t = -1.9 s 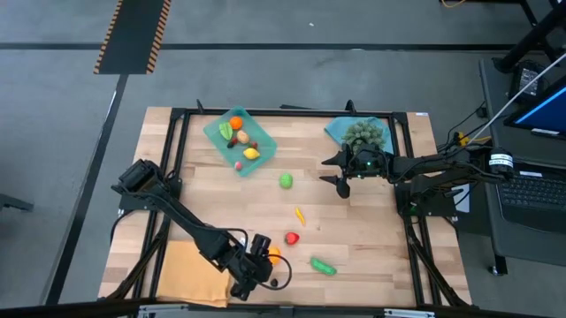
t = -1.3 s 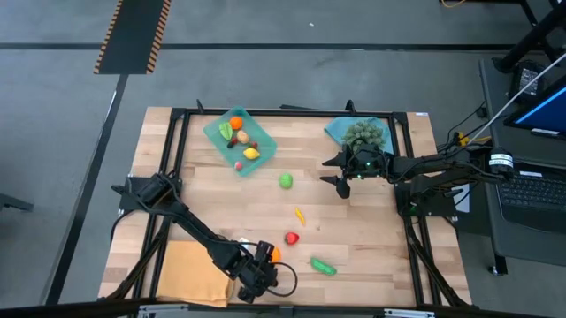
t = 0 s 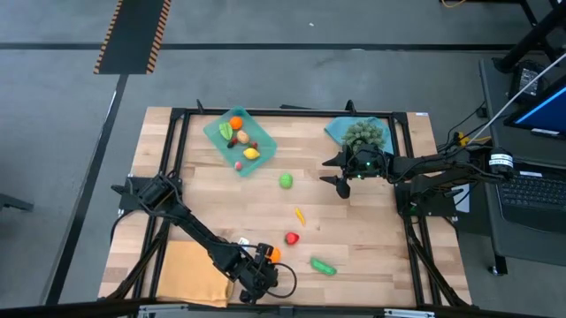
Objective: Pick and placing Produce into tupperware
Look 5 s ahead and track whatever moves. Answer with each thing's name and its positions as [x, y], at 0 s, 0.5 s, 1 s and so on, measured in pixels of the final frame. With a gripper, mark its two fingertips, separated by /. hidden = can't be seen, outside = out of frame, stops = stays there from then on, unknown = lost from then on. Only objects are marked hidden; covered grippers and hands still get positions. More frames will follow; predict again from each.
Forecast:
dark purple berry: [274, 283] [275, 282] hidden [261, 257] [258, 250] [255, 226] [253, 193] [248, 159] [245, 145] [243, 141] [243, 134]
robot's left gripper: [272, 269]/[268, 279] [270, 273]/[270, 274] [267, 267]/[267, 267] [258, 253]/[258, 253] [253, 248]/[253, 248] [251, 230]/[251, 230] [251, 195]/[251, 195] [246, 160]/[246, 160] [243, 148]/[243, 148] [241, 144]/[241, 144] [243, 138]/[243, 138]

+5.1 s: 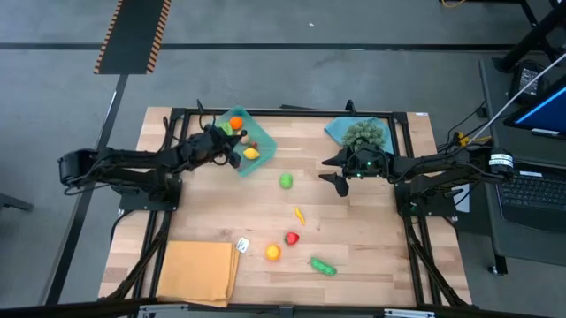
dark purple berry: [243, 133] [240, 127] hidden hidden hidden hidden hidden hidden hidden [241, 157] [241, 157]
robot's left gripper: [242, 136]/[242, 136] [236, 131]/[236, 131] [231, 136]/[231, 136] [230, 141]/[230, 141] [230, 141]/[230, 141] [236, 146]/[236, 146] [237, 152]/[237, 152] [238, 152]/[238, 153] [237, 149]/[240, 154] [235, 141]/[237, 147] [240, 141]/[241, 146]

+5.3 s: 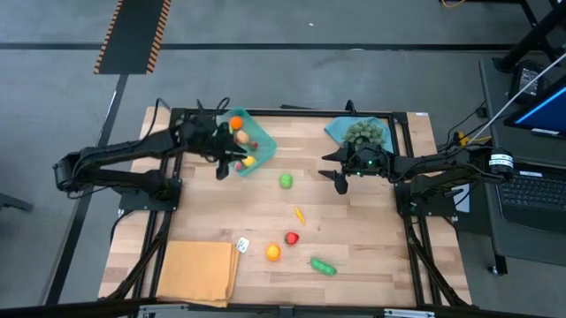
robot's left gripper: [247, 153]/[247, 157] [250, 176]/[250, 179] [246, 189]/[246, 190] stops
robot's right gripper: [319, 171]/[322, 159] [318, 173]/[321, 160] [319, 178]/[321, 164] [319, 186]/[319, 172] [316, 186]/[317, 170] [302, 189]/[304, 171] [289, 191]/[290, 174] [285, 193]/[286, 176] stops

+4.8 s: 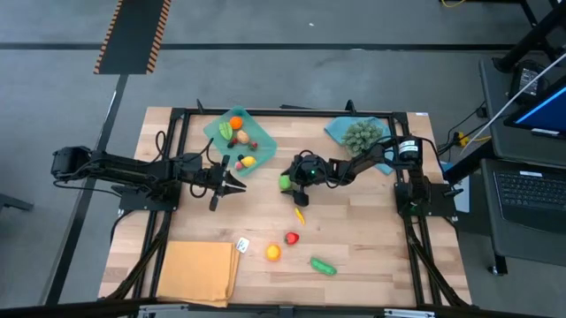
round green fruit: [285, 182] [284, 179] [284, 176] [284, 174] [285, 173] [284, 173] [278, 172] stops
robot's left gripper: [247, 187]/[246, 191] [247, 187]/[246, 191] [247, 187]/[246, 191] [247, 187]/[247, 189] [249, 177]/[247, 189] [249, 169]/[247, 191] [247, 162]/[251, 174] [248, 163]/[251, 173] [260, 166]/[266, 176] [264, 165]/[270, 177] [265, 169]/[272, 178]
robot's right gripper: [282, 192]/[282, 176] [282, 190]/[282, 178] [280, 187]/[280, 176] [279, 181]/[279, 168] [280, 181]/[279, 168] [279, 181]/[279, 169] [273, 180]/[272, 167] [269, 179]/[267, 165] stops

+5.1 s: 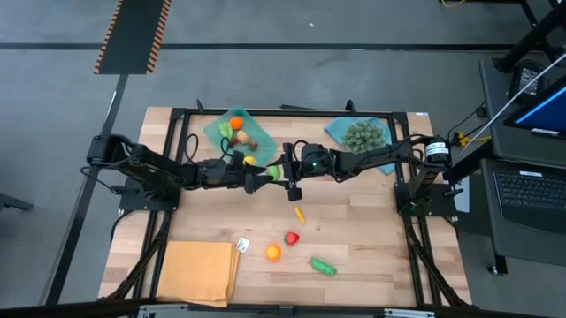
round green fruit: [273, 173] [273, 173] [273, 174] [273, 174] [273, 173] [273, 173] [272, 171] [271, 162] [260, 155] [246, 143] [234, 135]
robot's left gripper: [267, 169]/[274, 177] [275, 167]/[280, 175] [280, 173]/[284, 180] [279, 171]/[283, 176] [280, 172]/[282, 176] [280, 173]/[282, 177] [280, 172]/[281, 176] [278, 162]/[279, 166] [268, 154]/[269, 159] [250, 139]/[253, 146] [237, 129]/[243, 135]
robot's right gripper: [268, 182]/[267, 168] [268, 182]/[267, 169] [269, 182]/[267, 169] [269, 183]/[268, 169] [269, 181]/[268, 167] [269, 181]/[268, 167] [268, 182]/[267, 164] [274, 174]/[274, 156] [292, 173]/[293, 155] [313, 174]/[315, 157] [318, 166]/[322, 151]

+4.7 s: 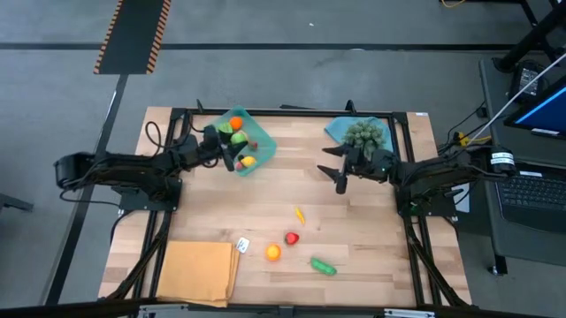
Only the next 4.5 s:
robot's left gripper: [244, 134]/[248, 141] [234, 127]/[240, 134] [232, 127]/[239, 133] [226, 126]/[234, 132] [228, 127]/[234, 135] [227, 128]/[234, 135] [230, 126]/[236, 133] [251, 134]/[257, 141] [260, 141]/[264, 149] [265, 145]/[270, 152]

